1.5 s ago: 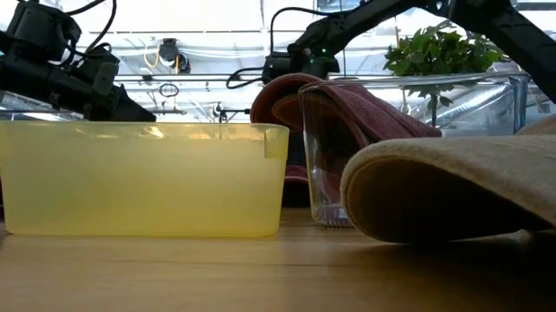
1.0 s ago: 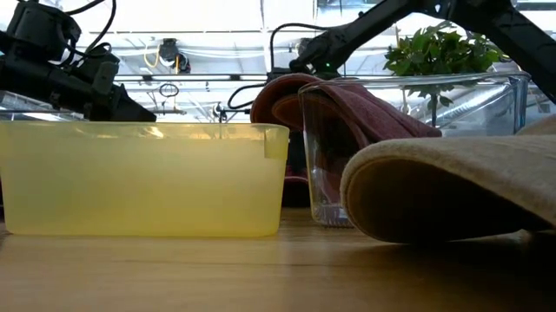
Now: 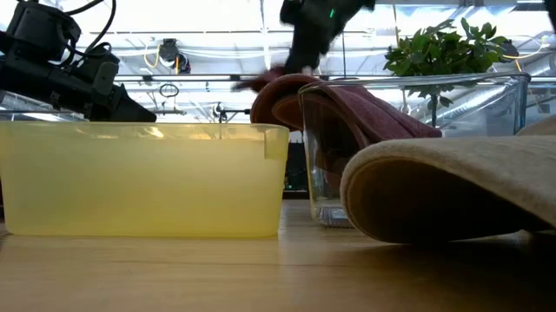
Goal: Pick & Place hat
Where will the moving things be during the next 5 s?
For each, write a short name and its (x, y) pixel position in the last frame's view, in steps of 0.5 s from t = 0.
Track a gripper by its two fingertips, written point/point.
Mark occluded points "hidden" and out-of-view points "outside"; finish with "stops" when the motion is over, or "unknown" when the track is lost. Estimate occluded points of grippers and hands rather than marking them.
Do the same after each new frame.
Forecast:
maroon cap: (301, 99) (329, 66) (357, 33) (363, 36) (365, 76) (373, 105) (376, 104) (378, 100) (381, 95) (375, 115) (371, 118)
robot's right gripper: (281, 78)/(281, 78) outside outside outside (372, 60)/(372, 60) (407, 115)/(407, 116) (412, 77)/(408, 84) (400, 10)/(394, 23) (372, 37)/(372, 37) (359, 121)/(359, 121) (368, 142)/(368, 142)

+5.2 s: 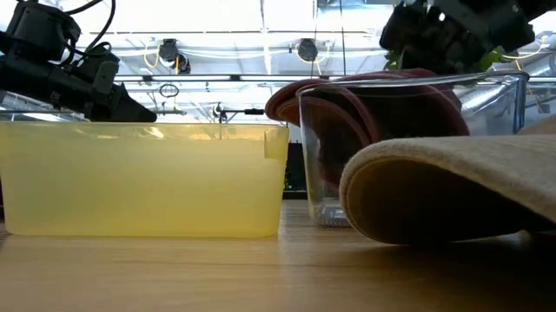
robot's left gripper: (159, 118)/(159, 117) (159, 118)/(159, 117) (159, 118)/(159, 117) (160, 113)/(161, 112) (163, 98)/(163, 97) (164, 95)/(164, 94) (148, 60)/(149, 59) (133, 98)/(134, 97) (93, 114)/(94, 113) (63, 128)/(62, 121) (48, 151)/(37, 157)
robot's right gripper: (365, 112)/(365, 113) (381, 17)/(377, 27) (424, 14)/(423, 15) (430, 35)/(430, 35) (430, 45)/(429, 45) (424, 56)/(424, 56) (423, 64)/(423, 64) (431, 63)/(431, 63) (441, 53)/(441, 53) stops

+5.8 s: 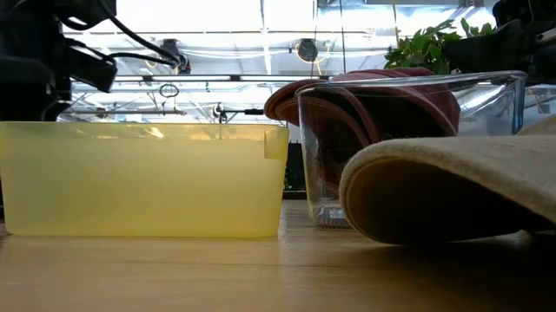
maroon cap: (366, 117) (366, 117) (366, 117) (366, 117) (366, 117) (366, 117) (377, 110) (389, 104) (385, 106) stops
gray cap: hidden hidden hidden hidden (116, 95) (184, 104) (199, 92) (214, 80) (207, 114) (130, 180) (129, 182)
yellow plastic bin: (142, 179) (142, 179) (142, 179) (142, 179) (142, 179) (142, 179) (148, 179) (154, 179) (154, 179) (113, 179) (111, 179)
robot's left gripper: (41, 156)/(28, 160) (40, 156)/(24, 160) (19, 183)/(2, 191) (15, 176)/(14, 176) (111, 78)/(111, 78) (169, 89)/(169, 89) (174, 114)/(173, 114) (205, 61)/(204, 61) (184, 104)/(184, 104) (125, 157)/(124, 157) (122, 159)/(120, 159)

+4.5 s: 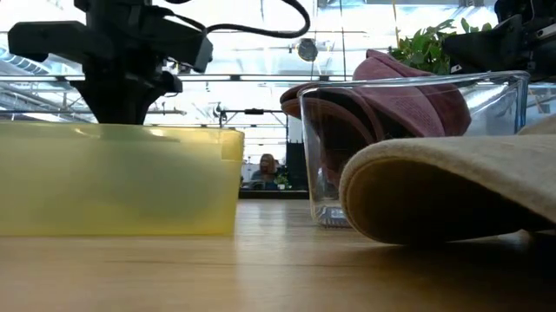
gray cap: (130, 180) (129, 182) (129, 180) (129, 180) (129, 180) (129, 180) (129, 180) (129, 180) (129, 180) (139, 181) (143, 181)
robot's left gripper: (125, 157)/(124, 157) (122, 159)/(120, 159) (152, 116)/(133, 110) (86, 26)/(57, 4) outside outside outside outside outside outside outside

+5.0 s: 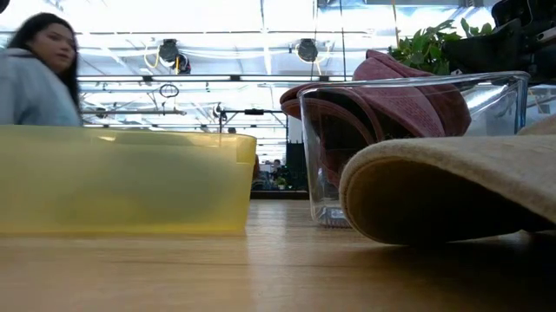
gray cap: (143, 181) (143, 181) (156, 181) (156, 181) (157, 184) (150, 188) (128, 189) (111, 189) (115, 188) stops
gray cap: hidden hidden (56, 3) (123, 47) (168, 119) (153, 161) (117, 175) (92, 180) (96, 177) stops
yellow plastic bin: (121, 180) (121, 180) (134, 180) (134, 180) (134, 180) (131, 180) (119, 180) (109, 179) (113, 179) stops
robot's left gripper: outside outside outside (111, 35)/(110, 34) (139, 108)/(137, 107) (143, 136)/(141, 136) (115, 170)/(113, 170) (101, 183)/(99, 182) (115, 144)/(89, 139) (136, 49)/(113, 41) outside

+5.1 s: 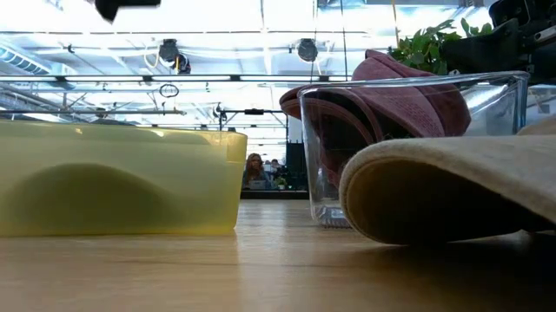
robot's left gripper: (165, 1)/outside (168, 60)/(168, 60) (163, 85)/(163, 84) (163, 83)/(163, 82) (162, 92)/(162, 91) (163, 58)/(162, 57) (163, 70)/(163, 69) (163, 74)/(163, 74) (163, 75)/(163, 74) (163, 78)/(163, 78) (163, 81)/(163, 80)
robot's right gripper: (438, 55)/(438, 55) (437, 56)/(437, 56) (437, 52)/(437, 52) (437, 56)/(437, 56) (437, 50)/(437, 50) (438, 49)/(438, 49) (417, 10)/(417, 10) (500, 64)/(499, 64) outside outside outside

